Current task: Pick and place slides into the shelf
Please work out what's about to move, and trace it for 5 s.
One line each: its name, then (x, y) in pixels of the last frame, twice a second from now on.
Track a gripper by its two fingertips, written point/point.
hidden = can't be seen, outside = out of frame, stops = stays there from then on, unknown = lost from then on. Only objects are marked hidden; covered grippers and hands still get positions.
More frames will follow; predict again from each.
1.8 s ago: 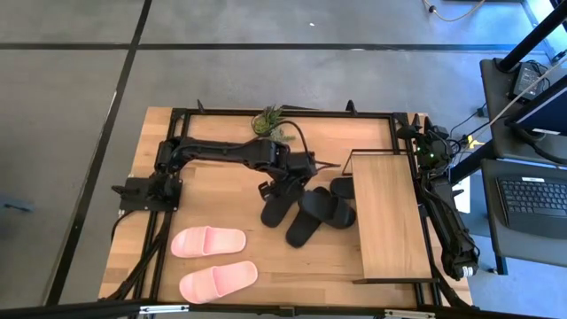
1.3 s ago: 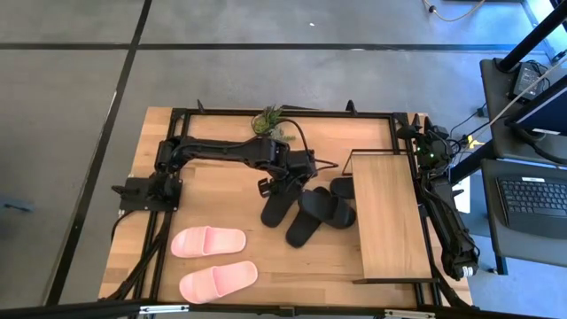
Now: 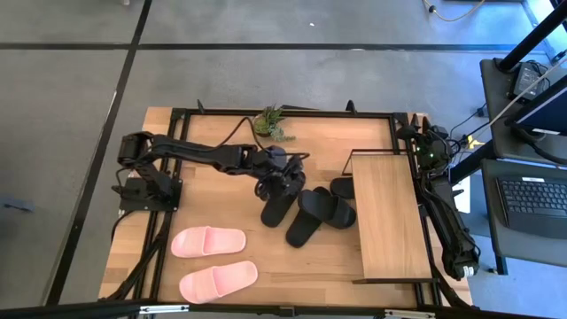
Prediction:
black slide sandal: (327, 208) (327, 208) (327, 208) (327, 208) (328, 208) (329, 209) (329, 212) (331, 213) (336, 214) (343, 214) (351, 213)
robot's left gripper: (305, 183)/(295, 191) (302, 194)/(291, 200) (311, 189)/(301, 196) (312, 189)/(302, 195) (314, 185)/(305, 192) (314, 185)/(305, 193) (313, 197)/(303, 202) (311, 201)/(305, 204) (310, 201)/(307, 202) (314, 199)/(313, 201) (331, 202)/(329, 203)
robot's right gripper: (416, 115)/(425, 118) (415, 115)/(424, 118) (414, 114)/(423, 116) (402, 117)/(409, 109) (399, 138)/(404, 128) (399, 142)/(405, 133) stops

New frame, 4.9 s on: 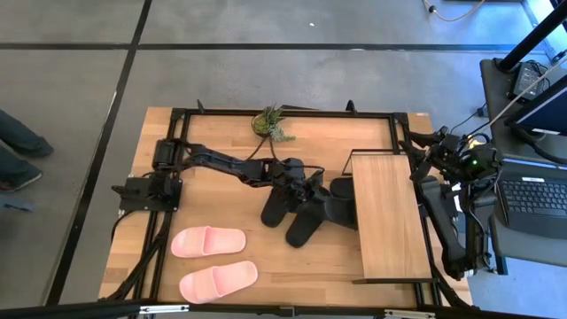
black slide sandal: (349, 214) (358, 211) (363, 209) (363, 209) (362, 209) stops
black slide sandal: (283, 198) (283, 198) (283, 198) (283, 198) (283, 198) (282, 198) (278, 197) (276, 196) (276, 196) (275, 195) (273, 191)
robot's left gripper: (326, 202)/(324, 203) (340, 201)/(339, 202) (339, 192)/(335, 196) (339, 191)/(335, 196) (340, 190)/(334, 197) (335, 183)/(328, 191) (323, 175)/(315, 184) (297, 167)/(291, 177) (280, 173)/(275, 184) (279, 178)/(274, 189) (283, 177)/(280, 187)

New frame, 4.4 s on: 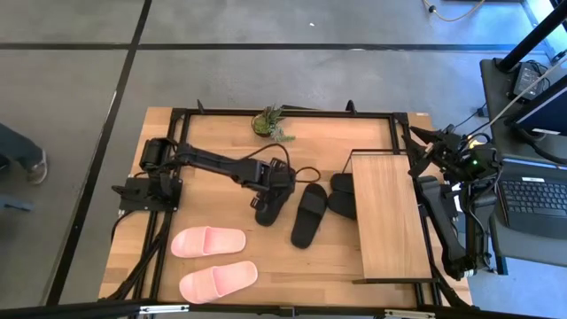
black slide sandal: (276, 196) (273, 192) (271, 188) (269, 184) (277, 184) (290, 203) (306, 217) (316, 224) (316, 225) stops
robot's left gripper: (279, 182)/(274, 192) (283, 177)/(280, 187) (283, 181)/(283, 183) (279, 173)/(279, 173) (290, 170)/(290, 170) (305, 198)/(305, 198) (325, 213)/(325, 213) (328, 221)/(328, 221) (329, 220)/(327, 221) (331, 217)/(324, 221) (330, 197)/(324, 205)

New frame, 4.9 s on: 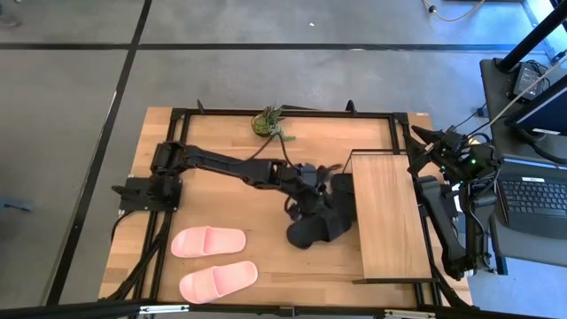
robot's left gripper: (332, 199)/(326, 207) (295, 193)/(287, 198) (290, 208)/(283, 212) (288, 232)/(284, 242) (268, 263)/(267, 272) (290, 232)/(295, 236) (290, 225)/(295, 228) (289, 228)/(294, 231) (285, 229)/(290, 232) (286, 233)/(291, 236) (288, 235)/(294, 238)

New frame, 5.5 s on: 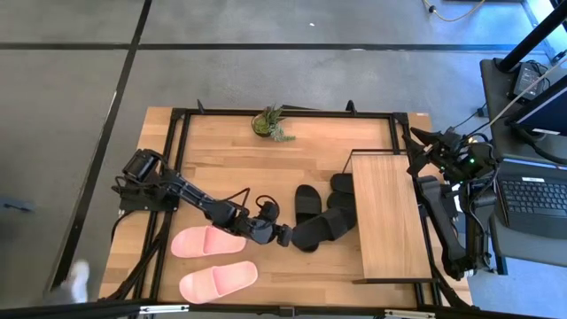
black slide sandal: (323, 228) (324, 228) (325, 228) (330, 230) (334, 230) (339, 229) (340, 237) (348, 237) (356, 237) stops
robot's left gripper: (289, 231)/(298, 235) (292, 232)/(301, 235) (295, 233)/(302, 235) (306, 234)/(307, 235) (311, 225)/(313, 226) (314, 227)/(315, 228) (316, 233)/(318, 234) (334, 236)/(335, 236) (332, 233)/(336, 234) (333, 233)/(339, 236) (334, 223)/(342, 227)

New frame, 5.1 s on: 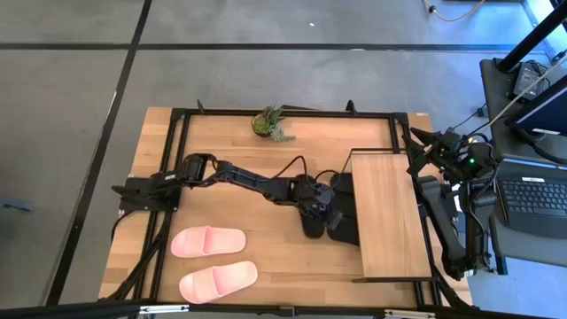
robot's left gripper: (333, 223)/(341, 227) (323, 221)/(332, 226) (326, 203)/(335, 210) (335, 190)/(342, 202) (342, 194)/(348, 207) (345, 206)/(349, 219) (344, 208)/(348, 221) (344, 215)/(347, 229) (341, 226)/(342, 239) (336, 232)/(336, 246) (339, 218)/(342, 231)

